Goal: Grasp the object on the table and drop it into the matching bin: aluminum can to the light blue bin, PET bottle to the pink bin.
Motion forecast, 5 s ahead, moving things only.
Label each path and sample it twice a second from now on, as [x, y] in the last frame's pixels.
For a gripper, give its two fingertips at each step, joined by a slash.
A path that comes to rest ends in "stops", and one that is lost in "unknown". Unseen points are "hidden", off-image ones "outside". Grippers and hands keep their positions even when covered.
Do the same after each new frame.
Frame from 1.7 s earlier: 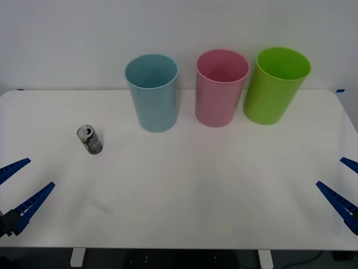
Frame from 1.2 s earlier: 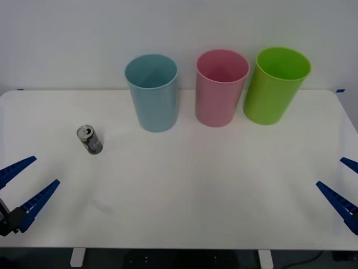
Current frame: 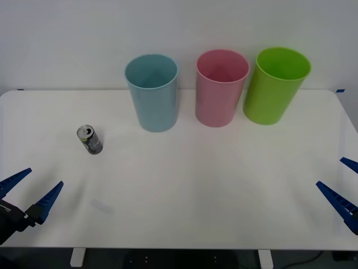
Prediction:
aluminum can: [89, 140] [89, 140] [89, 140] [89, 140] [89, 140] [89, 140] [89, 140] [89, 140] [90, 139] [92, 133] [82, 120]
robot's left gripper: [59, 182]/[30, 170] [65, 177]/[36, 169] [76, 169]/[48, 161] [87, 160]/[59, 154] [93, 152]/[65, 149] [98, 146]/[70, 143] [105, 141]/[78, 138] [107, 138]/[80, 135] [98, 136]/[91, 135] [98, 132]/[96, 131] [90, 117]/[88, 116]

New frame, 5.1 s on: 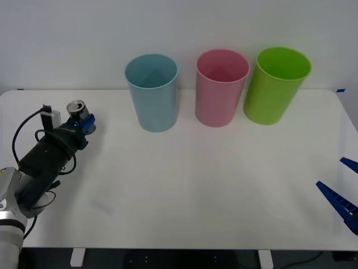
aluminum can: [81, 118] [75, 86] [86, 61] [99, 36] [124, 34] [138, 32] hidden hidden hidden hidden hidden
robot's left gripper: [87, 113]/[86, 113] [82, 80]/[80, 80] [86, 45]/[85, 45] [107, 30]/[105, 30] [133, 32]/[132, 31] [149, 29]/[148, 28] [154, 30]/[147, 28] [162, 32]/[136, 24] [149, 35]/[124, 29] [116, 52]/[93, 42] [87, 80]/[63, 67]

